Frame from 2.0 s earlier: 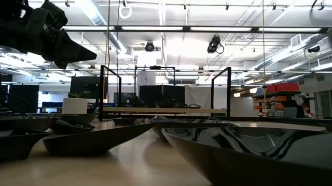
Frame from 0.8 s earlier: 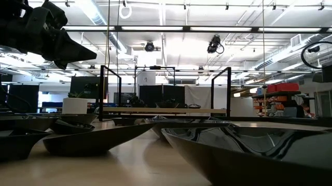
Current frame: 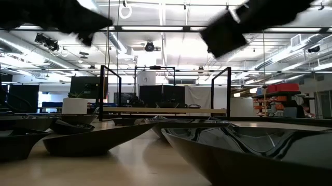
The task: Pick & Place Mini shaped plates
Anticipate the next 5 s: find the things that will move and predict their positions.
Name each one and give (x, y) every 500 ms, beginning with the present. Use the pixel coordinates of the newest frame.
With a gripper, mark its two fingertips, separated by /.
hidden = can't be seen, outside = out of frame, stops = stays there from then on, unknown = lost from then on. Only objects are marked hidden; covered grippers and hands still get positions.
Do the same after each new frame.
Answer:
black square plate: (224, 35) (186, 49) (186, 45) (185, 44) (177, 43) (155, 64) (145, 82) (141, 94) (139, 101) stops
robot's left gripper: (115, 20)/(114, 19) (172, 16)/(163, 6) (183, 30)/(176, 26) (179, 34)/(178, 34) (167, 27)/(167, 26) (153, 59)/(153, 59) (148, 77)/(148, 77) (144, 88)/(144, 89) (141, 94)/(141, 95) (143, 97)/(143, 98) (142, 97)/(142, 99)
robot's right gripper: (227, 32)/(227, 32) (193, 49)/(193, 49) (193, 47)/(193, 47) (194, 47)/(193, 47) (195, 42)/(191, 43) (211, 6)/(203, 18) (206, 9)/(201, 17) (205, 9)/(201, 15) stops

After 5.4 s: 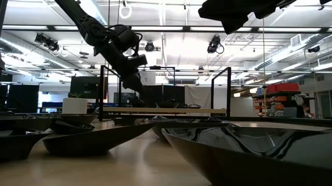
robot's left gripper: (145, 91)/(146, 93) (144, 93)/(144, 93) (163, 61)/(163, 61) (118, 24)/(118, 24) (63, 43)/(63, 43) (65, 34)/(65, 34) (68, 30)/(68, 30) (71, 27)/(71, 27) stops
robot's right gripper: (204, 8)/(201, 13) (203, 9)/(200, 14) (198, 13)/(197, 17) (192, 20)/(192, 24) (179, 30)/(181, 35) (156, 43)/(162, 53) (128, 72)/(137, 81) (196, 98)/(196, 106) (177, 111)/(179, 117) (180, 117)/(180, 119) (180, 115)/(180, 115)

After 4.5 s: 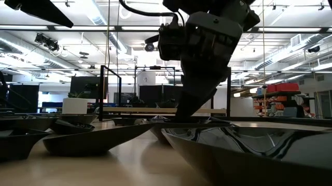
black oval bowl: (186, 132) (183, 132) (181, 132) (178, 132) (175, 133) (173, 117) (170, 101) (167, 90) (167, 97) (167, 101) (167, 103)
robot's right gripper: (180, 117)/(180, 119) (180, 115)/(180, 115) (178, 108)/(180, 111) (179, 117)/(183, 123) (173, 119)/(174, 121) (162, 82)/(162, 82) (161, 60)/(161, 60) (178, 87)/(178, 87) (177, 93)/(177, 93) stops

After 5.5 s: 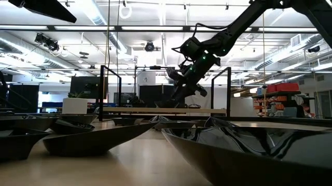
black teardrop dish: (221, 125) (221, 125) (221, 125) (221, 125) (221, 125) (221, 125) (221, 125) (221, 125) (220, 126) (204, 94) (181, 55)
robot's left gripper: (76, 20)/(76, 20) (80, 23)/(80, 23) (85, 28)/(85, 28) stops
robot's right gripper: (171, 96)/(176, 99) (157, 75)/(161, 78) (160, 96)/(160, 96) (167, 102)/(167, 102) (160, 90)/(161, 90) (169, 64)/(169, 64) (225, 94)/(230, 98) (219, 121)/(225, 125) (218, 124)/(218, 124) (204, 90)/(204, 90) (175, 38)/(175, 38)

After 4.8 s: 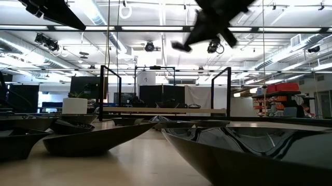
black square plate: (138, 104) (138, 104) (139, 104) (141, 104) (144, 104) (146, 104) stops
black oval bowl: (167, 104) (167, 104) (168, 104) (170, 104) (172, 104) (174, 104) stops
black teardrop dish: (181, 47) (180, 68) (187, 91) (191, 96) (194, 97) (198, 100) (202, 105) stops
wooden shelf with black frame: (165, 101) (165, 101) (166, 101) (168, 101) (171, 101) (173, 101) stops
robot's right gripper: (183, 44)/(183, 44) (183, 66)/(183, 66) (190, 87)/(190, 87) (190, 90)/(190, 90) (196, 93)/(196, 93) (199, 94)/(199, 94) (199, 95)/(200, 95) (191, 91)/(193, 91) (170, 68)/(171, 68) (188, 57)/(189, 57) (219, 109)/(218, 108)

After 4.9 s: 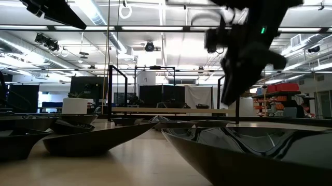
black rectangular dish: (210, 125) (200, 113) (190, 102) (179, 90) (172, 60) (167, 36) (167, 36) (167, 36) (167, 37) (165, 48) (173, 97)
robot's left gripper: (85, 27)/(86, 27) (88, 32)/(88, 31) (88, 32)/(88, 32) (103, 34)/(103, 34) (144, 42)/(147, 42) (162, 41)/(163, 48) (169, 37)/(170, 44) (168, 40)/(169, 43) (168, 41)/(168, 41) (166, 52)/(166, 52) (163, 65)/(163, 65)
robot's right gripper: (225, 106)/(223, 104) (214, 115)/(218, 116) (214, 125)/(216, 126) (187, 84)/(187, 84) (178, 37)/(178, 37) (176, 37)/(176, 37) (175, 36)/(175, 36) (175, 36)/(175, 36) (174, 36)/(174, 36) (172, 40)/(173, 41) (169, 27)/(176, 35)

